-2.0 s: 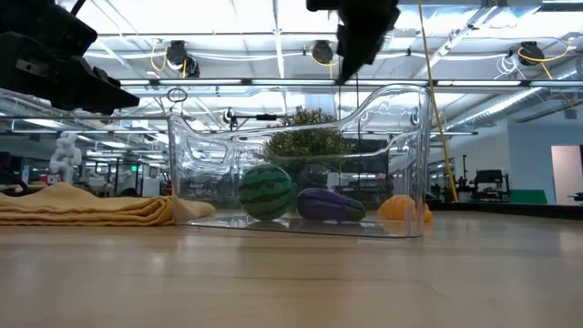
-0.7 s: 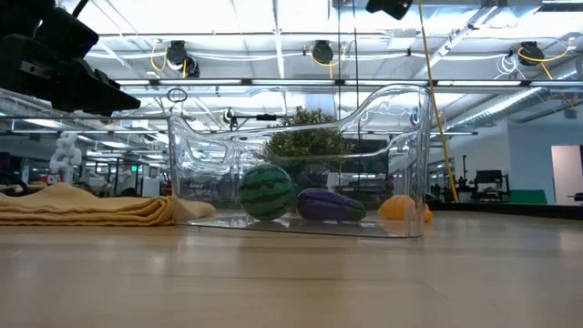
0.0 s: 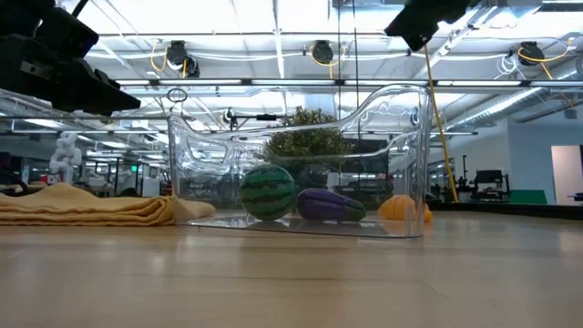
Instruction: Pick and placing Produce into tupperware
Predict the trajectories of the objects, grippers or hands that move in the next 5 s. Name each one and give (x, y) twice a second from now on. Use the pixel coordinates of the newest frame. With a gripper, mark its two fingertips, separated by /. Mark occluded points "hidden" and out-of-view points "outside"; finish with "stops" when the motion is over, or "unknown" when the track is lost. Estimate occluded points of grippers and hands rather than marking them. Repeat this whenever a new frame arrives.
robot's left gripper: (138, 103)/(138, 103) (138, 103)/(138, 103) (138, 108)/(138, 108) (143, 107)/(143, 107) (148, 98)/(148, 98) stops
robot's right gripper: (387, 28)/(387, 28) (374, 41)/(374, 41) (390, 30)/(390, 30) (413, 40)/(413, 40) (424, 48)/(424, 48) (429, 56)/(429, 56) (435, 59)/(435, 59) (430, 81)/(430, 81) (429, 79)/(429, 79) (416, 71)/(416, 71) (395, 53)/(395, 53)

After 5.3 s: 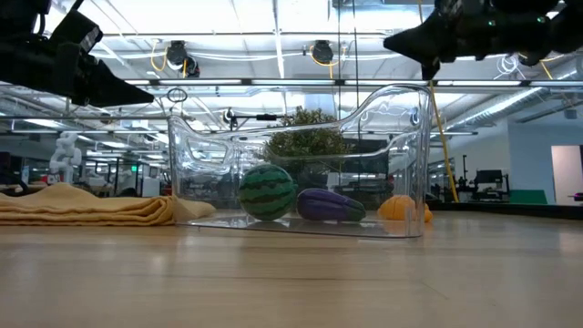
robot's right gripper: (384, 40)/(384, 40) (369, 23)/(369, 23) (356, 32)/(356, 32) (351, 21)/(351, 21) (352, 21)/(352, 21) (358, 37)/(358, 37) (354, 69)/(354, 69) (366, 75)/(366, 75) (381, 70)/(381, 70) (389, 79)/(389, 79) (394, 99)/(394, 99)

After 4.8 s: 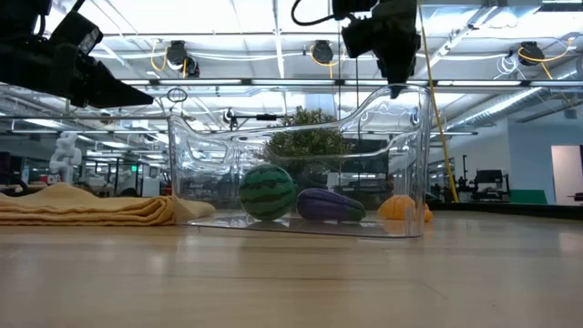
robot's left gripper: (152, 100)/(152, 100) (152, 100)/(152, 100) (152, 100)/(152, 100) (153, 97)/(153, 97) (155, 84)/(155, 84) (153, 93)/(153, 94) stops
robot's right gripper: (396, 97)/(396, 97) (390, 98)/(390, 98) (387, 101)/(387, 101) (385, 99)/(385, 99) (385, 98)/(385, 98) (381, 96)/(387, 100) (391, 107)/(402, 113) (395, 144)/(407, 148) (391, 145)/(403, 149) (395, 163)/(408, 166) (395, 175)/(408, 180)

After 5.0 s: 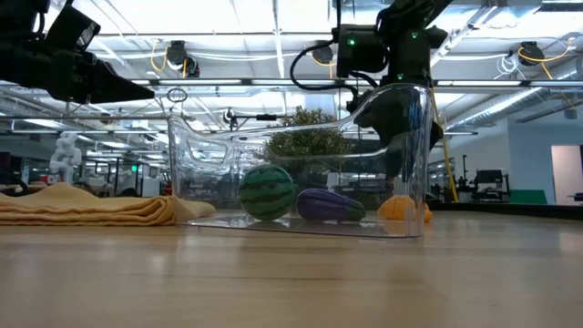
clear plastic container: (301, 169) (301, 169) (301, 169) (301, 169) (300, 169) (297, 168) (280, 169) stops
green toy watermelon: (267, 192) (267, 192) (267, 192) (267, 192) (265, 192) (263, 191) (248, 192) (232, 192) (231, 192) (243, 192) (246, 192)
purple toy eggplant: (330, 205) (330, 205) (330, 205) (330, 205) (328, 205) (326, 205) (312, 205) stops
robot's right gripper: (395, 175)/(408, 180) (389, 175)/(400, 180) (389, 176)/(401, 179) (398, 194)/(410, 196) (395, 199)/(407, 202) (397, 204)/(410, 207) (378, 200)/(395, 207) (381, 201)/(401, 208) (381, 201)/(403, 208) (395, 204)/(410, 208) (393, 203)/(407, 207)

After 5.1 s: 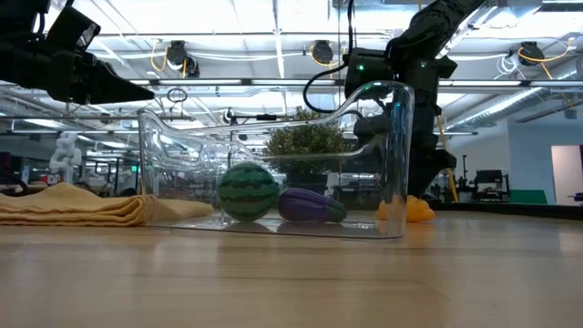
orange toy pumpkin: (405, 209) (383, 206) (377, 207) (374, 207) stops
robot's right gripper: (393, 203)/(407, 207) (384, 176)/(398, 182) (385, 174)/(397, 180) (379, 172)/(391, 178) (367, 167)/(379, 175) (357, 158)/(369, 167) (359, 164)/(370, 169) (349, 155)/(365, 164) (356, 170)/(379, 180) (354, 193)/(378, 201) (356, 197)/(379, 204)

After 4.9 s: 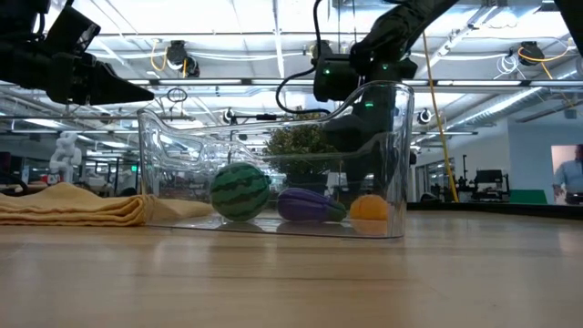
orange toy pumpkin: (372, 208) (371, 208) (370, 208) (370, 208) (371, 208) (368, 204) (367, 188) (366, 168) (365, 150) (360, 135) (355, 119)
robot's right gripper: (354, 195)/(377, 202) (361, 208)/(383, 214) (357, 210)/(379, 215) (362, 223)/(384, 226) (362, 221)/(379, 223) (352, 209)/(367, 212) (351, 197)/(365, 203) (345, 163)/(359, 172) (354, 154)/(366, 164) (336, 120)/(347, 133) (333, 108)/(342, 122)

